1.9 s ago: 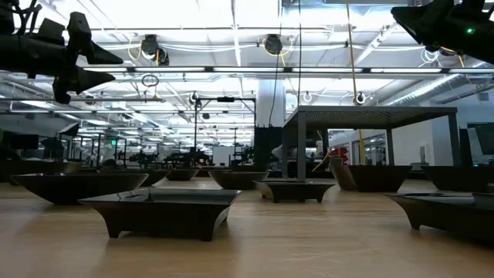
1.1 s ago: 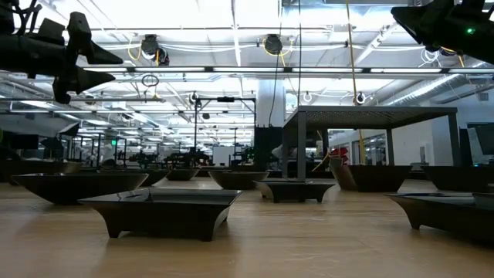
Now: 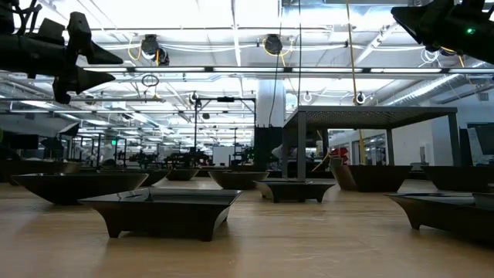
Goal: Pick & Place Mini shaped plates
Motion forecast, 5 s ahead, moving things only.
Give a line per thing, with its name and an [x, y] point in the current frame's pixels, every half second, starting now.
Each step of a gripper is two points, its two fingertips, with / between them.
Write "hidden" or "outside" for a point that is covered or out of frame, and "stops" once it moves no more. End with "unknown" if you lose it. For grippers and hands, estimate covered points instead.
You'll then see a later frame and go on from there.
robot's right gripper: [386, 25]/[388, 28] [386, 25]/[388, 28] [386, 25]/[388, 28] [387, 23]/[387, 29] [389, 21]/[386, 32] [391, 22]/[389, 33] [364, 54]/[365, 61] [382, 82]/[381, 89] [425, 122]/[429, 130] [440, 159]/[443, 162] [448, 175]/[448, 175]

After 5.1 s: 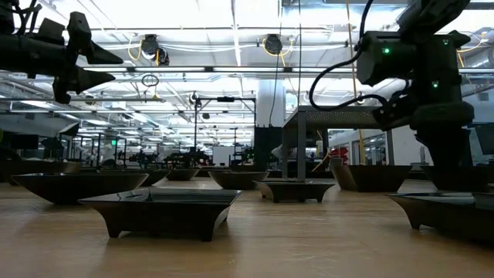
black hexagonal mini bowl: [461, 178] [441, 142] [382, 91] [376, 83] [381, 102] [390, 105] stops
robot's right gripper: [451, 175]/[451, 175] [473, 138]/[473, 138] [349, 39]/[349, 39] [360, 66]/[360, 66] [370, 99]/[370, 99] [381, 101]/[383, 100] [360, 65]/[366, 66] [333, 44]/[333, 47] [335, 42]/[330, 44] [355, 42]/[344, 49] [399, 124]/[381, 127]

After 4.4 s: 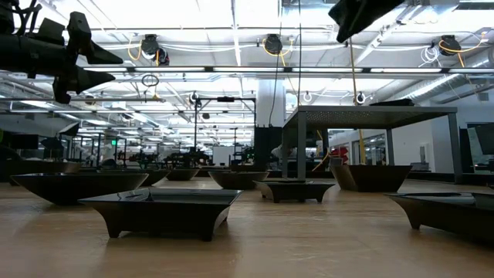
black hexagonal mini bowl: [370, 178] [370, 178] [369, 178] [365, 178] [355, 138] [334, 40] [357, 60] [379, 79] [387, 90] [390, 100] [391, 105]
robot's right gripper: [351, 33]/[341, 40] [383, 115]/[368, 119] [394, 152]/[376, 149] [394, 170]/[380, 167] [386, 168]/[386, 168] [348, 33]/[348, 33] [369, 38]/[369, 38] [382, 77]/[382, 77] [392, 89]/[392, 89] [389, 90]/[391, 89] [390, 55]/[391, 60]

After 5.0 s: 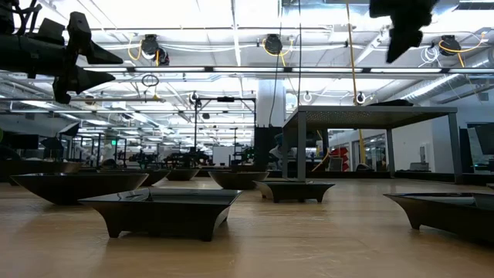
black square footed mini plate: hidden hidden hidden hidden hidden [421, 114] [385, 100] [338, 85] [344, 101] hidden hidden
robot's right gripper: [390, 55]/[391, 60] outside/[485, 90] outside/[476, 109] outside/[470, 149] outside/[482, 189] [456, 146]/[456, 146] [329, 55]/[329, 55] [351, 85]/[351, 85] [355, 100]/[355, 100] [351, 92]/[356, 93] [359, 61]/[360, 69]

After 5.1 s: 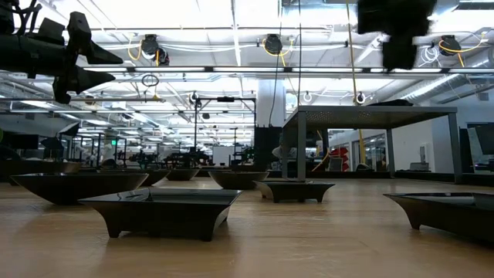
black square footed mini plate: hidden hidden hidden hidden hidden [383, 77] [339, 74] [335, 84] [342, 99] [343, 103] hidden
robot's right gripper: [395, 61]/[394, 70] outside outside outside outside [348, 65]/[348, 65] [313, 59]/[313, 59] [351, 80]/[351, 80] [353, 99]/[353, 99] [354, 102]/[354, 102] [350, 98]/[354, 98]

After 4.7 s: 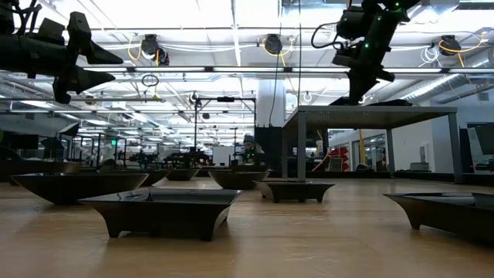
black square footed mini plate: [294, 191] [294, 191] [294, 191] [294, 191] [294, 191] [293, 191] [295, 184] [309, 152] [323, 119] [336, 95] [344, 106]
robot's right gripper: [354, 102]/[354, 102] [342, 84]/[347, 86] [320, 47]/[317, 54] [305, 58]/[301, 67] [303, 122]/[297, 129] [289, 153]/[282, 159] [275, 179]/[270, 181] [300, 149]/[300, 149] [292, 74]/[292, 74] [348, 95]/[348, 95] [351, 104]/[351, 104]

